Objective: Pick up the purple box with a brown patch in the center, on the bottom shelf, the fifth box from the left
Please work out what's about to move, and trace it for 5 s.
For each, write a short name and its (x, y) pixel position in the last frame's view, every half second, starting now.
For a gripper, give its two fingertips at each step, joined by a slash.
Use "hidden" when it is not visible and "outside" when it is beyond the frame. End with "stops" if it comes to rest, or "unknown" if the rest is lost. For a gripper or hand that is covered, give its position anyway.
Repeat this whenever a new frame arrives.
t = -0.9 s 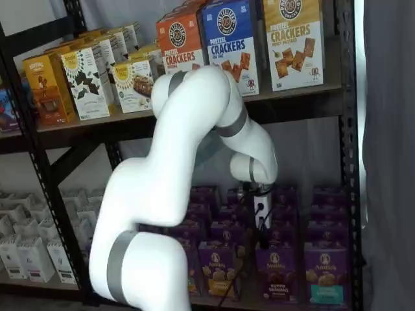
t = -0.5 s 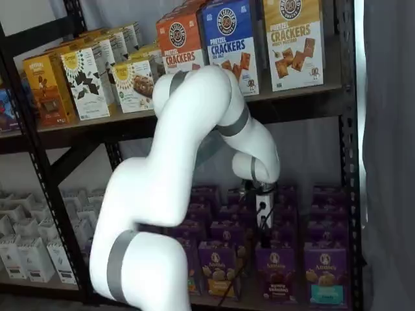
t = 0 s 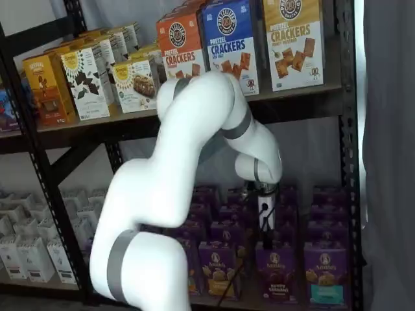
purple Annie's chocolate Bunny Grahams box: (276, 273) (276, 273) (276, 273) (276, 273) (276, 273) (276, 273) (276, 273) (276, 273) (276, 273) (269, 273) (257, 274)
gripper: (267, 246)/(270, 227) (270, 250)/(272, 231) (271, 255)/(274, 237) (272, 259)/(274, 241) (275, 260)/(276, 244) (275, 259)/(276, 248) (276, 259)/(277, 250) (276, 258)/(277, 251) (276, 256)/(277, 250) (269, 256)/(270, 250) (257, 257)/(258, 250)

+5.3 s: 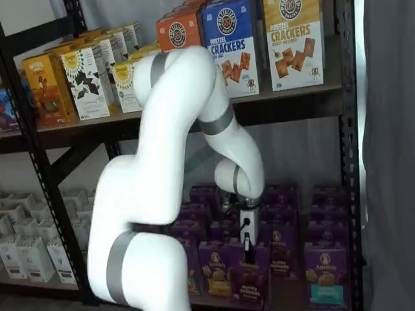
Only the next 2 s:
purple Annie's chocolate Bunny Grahams box: (250, 274) (238, 275) (228, 277) (216, 274) (207, 265)
gripper: (250, 259)/(251, 252) (238, 262)/(240, 254) (229, 262)/(231, 255) (217, 259)/(219, 251) (208, 249)/(210, 242)

